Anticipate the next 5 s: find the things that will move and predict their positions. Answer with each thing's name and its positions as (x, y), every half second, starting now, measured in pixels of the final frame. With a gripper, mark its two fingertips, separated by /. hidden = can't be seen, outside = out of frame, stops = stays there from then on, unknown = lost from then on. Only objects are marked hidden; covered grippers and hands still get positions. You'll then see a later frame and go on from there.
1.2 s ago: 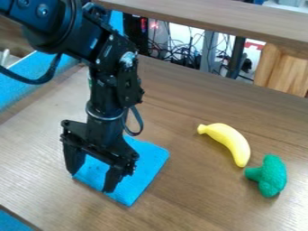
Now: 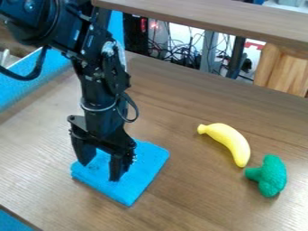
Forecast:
blue folded cloth: (120, 165) (123, 161) (127, 153) (118, 141) (101, 130) (92, 125) (113, 143) (134, 161) (154, 181) (173, 201) (148, 177)
black robot gripper: (84, 165)/(114, 181) (96, 162)/(123, 178) (103, 156)/(128, 171) (95, 145)/(121, 157) (78, 135)/(104, 144) (70, 130)/(95, 138) (90, 145)/(114, 159) (110, 160)/(133, 180) (126, 179)/(150, 203) (143, 197)/(167, 225) (120, 177)/(145, 198)

